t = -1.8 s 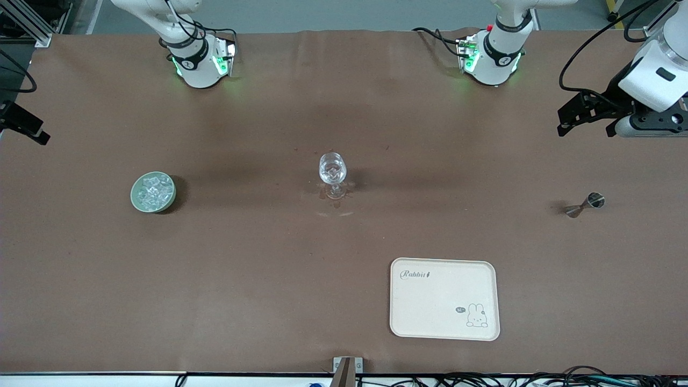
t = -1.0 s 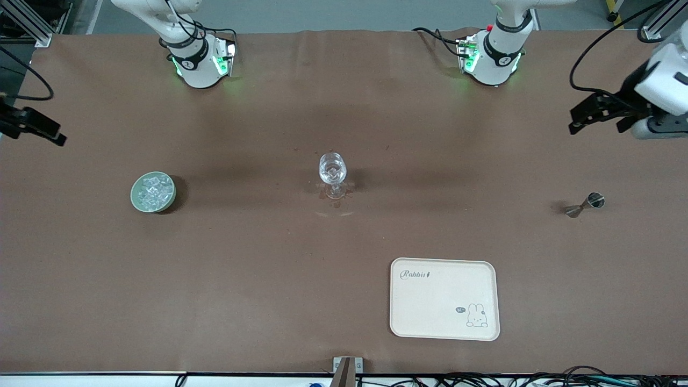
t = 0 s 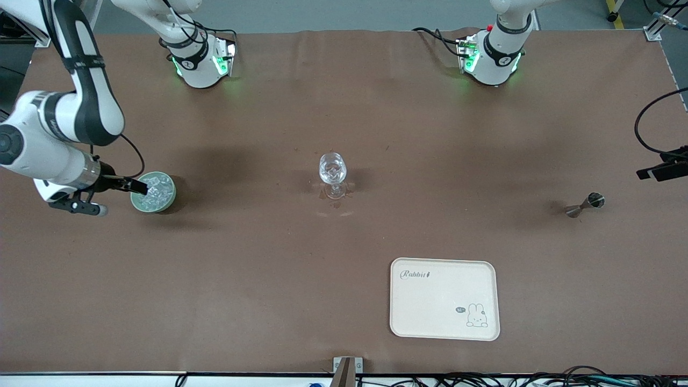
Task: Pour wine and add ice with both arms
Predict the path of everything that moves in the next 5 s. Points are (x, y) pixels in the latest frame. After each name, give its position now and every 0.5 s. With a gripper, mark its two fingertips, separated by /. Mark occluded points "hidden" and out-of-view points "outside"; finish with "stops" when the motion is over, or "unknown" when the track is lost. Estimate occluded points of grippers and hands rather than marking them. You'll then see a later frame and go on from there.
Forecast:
clear ice cube: (157, 192) (157, 192) (157, 192) (157, 192) (157, 192) (156, 192) (153, 192) (138, 198) (95, 201) (50, 172) (24, 153)
robot's left gripper: (639, 176)/(660, 159) (659, 197)/(661, 175) (635, 205)/(632, 181) (608, 214)/(604, 188) (591, 211)/(587, 185) (587, 218)/(580, 191) (587, 217)/(580, 192) (588, 216)/(581, 194) (585, 218)/(578, 196) (582, 213)/(578, 202) (586, 209)/(584, 203)
robot's right gripper: (115, 186)/(144, 191) (132, 190)/(158, 195) (142, 190)/(159, 193) (143, 192)/(159, 195) (143, 191)/(158, 194) (146, 191)/(155, 193) (146, 189)/(153, 191) (131, 193)/(139, 194) (90, 196)/(99, 198) (43, 172)/(54, 175) (20, 145)/(32, 148)

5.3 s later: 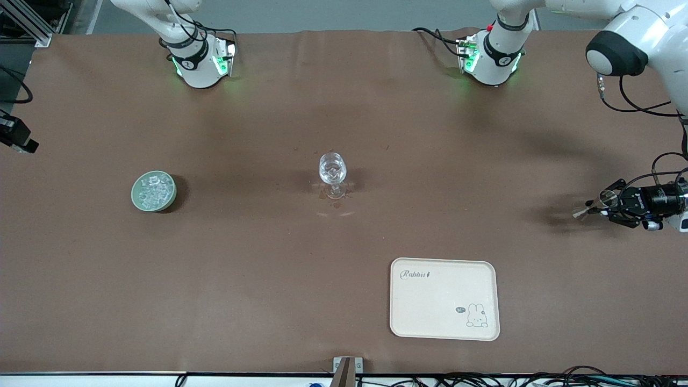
steel jigger: (595, 205) (573, 210) (522, 196) (460, 177) (407, 163) (378, 159) (365, 163) (355, 165) (346, 168) (346, 170) (350, 172)
robot's left gripper: (589, 211)/(587, 204) (566, 216)/(565, 208) (522, 204)/(520, 195) (457, 184)/(457, 176) (403, 170)/(404, 163) (378, 169)/(379, 162) (364, 175)/(365, 168) (354, 179)/(355, 172) (350, 178)/(353, 172) stops

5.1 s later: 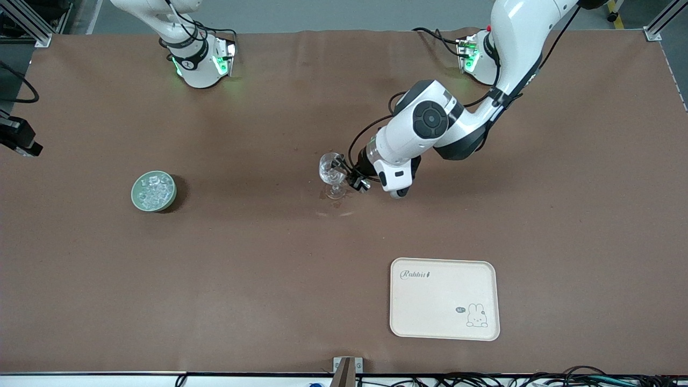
steel jigger: (350, 173) (350, 172) (350, 171) (349, 170) (374, 175) (421, 203) (442, 237) (445, 260) (454, 281) (453, 291) (453, 292)
clear ice cube: (28, 154) (28, 154) (28, 154) (28, 154) (44, 154) (105, 150) (189, 168) (271, 182) (323, 175) (333, 171) (334, 170)
robot's left gripper: (348, 178)/(351, 173) (346, 176)/(350, 170) (348, 177)/(352, 171) (346, 175)/(350, 169) (380, 185)/(382, 178) (420, 211)/(421, 204) (439, 244)/(439, 236) (442, 268)/(441, 261) (453, 288)/(450, 281) (451, 298)/(448, 291) (445, 302)/(441, 296)
robot's right gripper: (26, 149)/(39, 151) (26, 149)/(39, 151) (26, 149)/(39, 151) (26, 149)/(39, 151) (39, 150)/(51, 151) (104, 147)/(115, 149) (194, 169)/(204, 172) (270, 181)/(279, 184) (308, 171)/(316, 174) (318, 163)/(326, 167) (323, 163)/(331, 166)

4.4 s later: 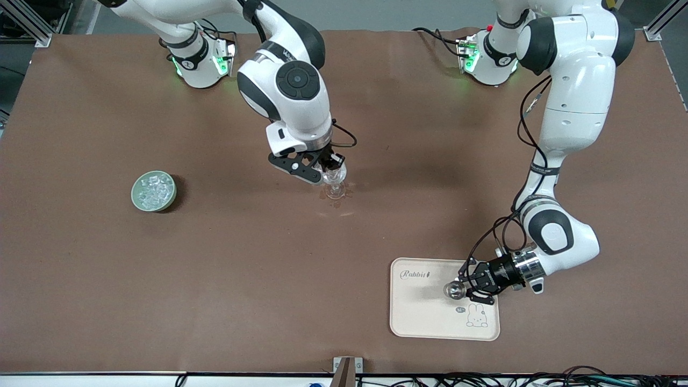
robot's left gripper: (451, 295)/(448, 288) (446, 301)/(442, 294) (447, 306)/(440, 294) (456, 308)/(442, 281) (480, 292)/(472, 261) (518, 272)/(521, 242) (530, 259)/(548, 235) (540, 239)/(567, 221) (557, 192)/(597, 184) (558, 167)/(600, 165) (544, 156)/(585, 155)
robot's right gripper: (316, 164)/(324, 168) (321, 163)/(329, 167) (324, 161)/(332, 165) (324, 162)/(332, 166) (319, 160)/(337, 168) (293, 162)/(324, 176) (167, 162)/(206, 178) (51, 145)/(98, 158) (10, 146)/(57, 154) outside/(33, 153) outside/(29, 153)

